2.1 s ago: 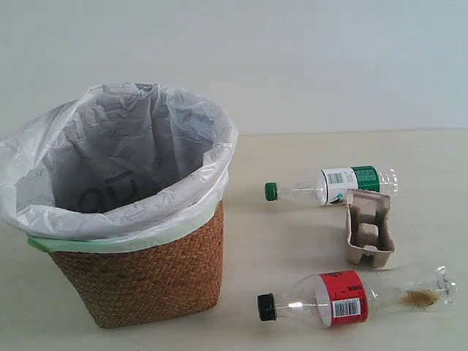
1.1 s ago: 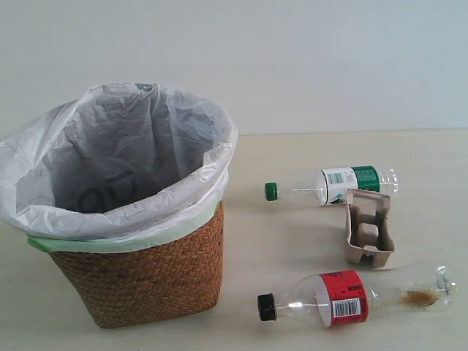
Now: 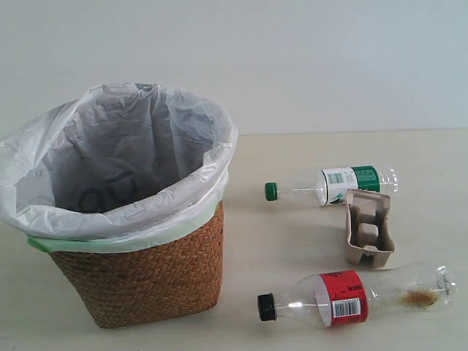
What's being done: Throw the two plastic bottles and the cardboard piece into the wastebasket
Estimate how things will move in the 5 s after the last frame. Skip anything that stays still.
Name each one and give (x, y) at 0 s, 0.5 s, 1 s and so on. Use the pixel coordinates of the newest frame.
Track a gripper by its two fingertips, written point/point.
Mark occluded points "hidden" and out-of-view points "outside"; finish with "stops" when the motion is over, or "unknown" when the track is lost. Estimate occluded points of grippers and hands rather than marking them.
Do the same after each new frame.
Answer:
clear bottle with red label: (360, 297) (360, 297) (360, 297) (360, 297) (360, 297) (358, 301) (356, 305) (358, 313) (358, 215) (357, 117) (357, 38)
robot's right gripper: outside outside (464, 227)/(464, 226) (445, 273)/(445, 238) (427, 292)/(425, 259) (406, 305)/(400, 271) (386, 348)/(387, 307) outside/(394, 332) (351, 250)/(373, 224) (379, 51)/(422, 48) (313, 80)/(350, 79)

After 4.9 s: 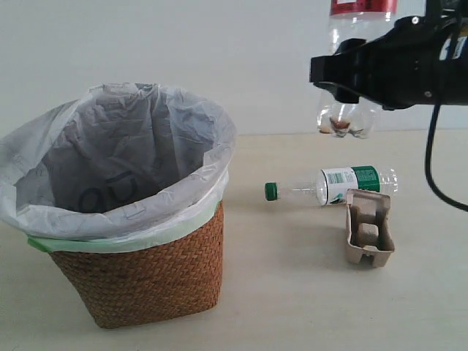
clear bottle with red label: (357, 38) hidden (301, 11) hidden hidden hidden (136, 201) stops
robot's right gripper: (316, 76)/(354, 76) outside outside/(296, 9) outside (341, 103)/(379, 102) outside (428, 65)/outside (374, 170)/(434, 169) (353, 204)/(407, 205) (350, 205)/(404, 207) (344, 197)/(396, 202)

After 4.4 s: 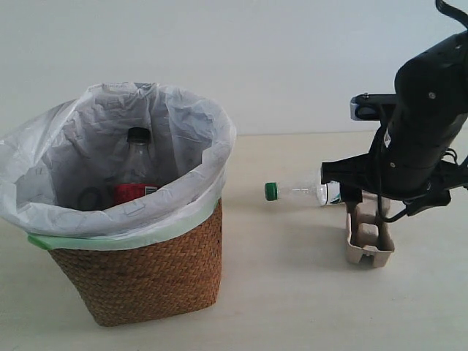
brown cardboard tray piece: (369, 227) (369, 227) (369, 227) (369, 227) (369, 227) (368, 228) (373, 224) (363, 174) (359, 132) (412, 134) (282, 152)
robot's right gripper: (351, 206)/(405, 208) (345, 198)/(397, 202) (350, 205)/(404, 209) (345, 218)/(397, 222) (350, 216)/(401, 221) (339, 228)/(386, 234) (354, 242)/(378, 243) (361, 185)/(387, 185) (302, 139)/(326, 144) (459, 154)/outside outside

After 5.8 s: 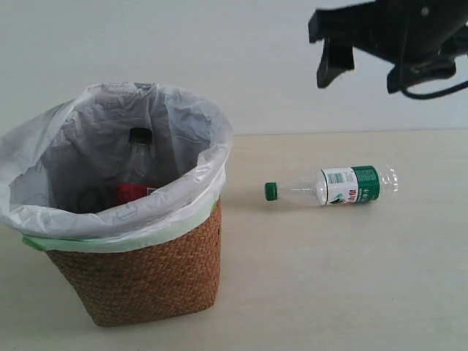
clear bottle with green cap: (335, 186) (335, 186) (335, 186) (335, 167) (335, 149) (345, 125) (389, 83) (273, 100) (76, 161) (89, 166) (91, 166)
robot's right gripper: (322, 85)/(384, 89) (359, 196)/(400, 169) (375, 187)/(382, 146) (354, 216)/(357, 178) (346, 211)/(357, 184) (334, 161)/(367, 148) (387, 110)/(434, 99) (275, 84)/(315, 86) outside/(251, 13) (317, 40)/(318, 40) (411, 123)/(411, 122)

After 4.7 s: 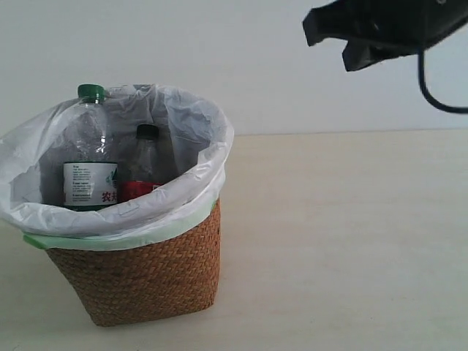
robot's right gripper: (351, 57)/(351, 57) (465, 190)/(465, 190) outside outside outside outside stops

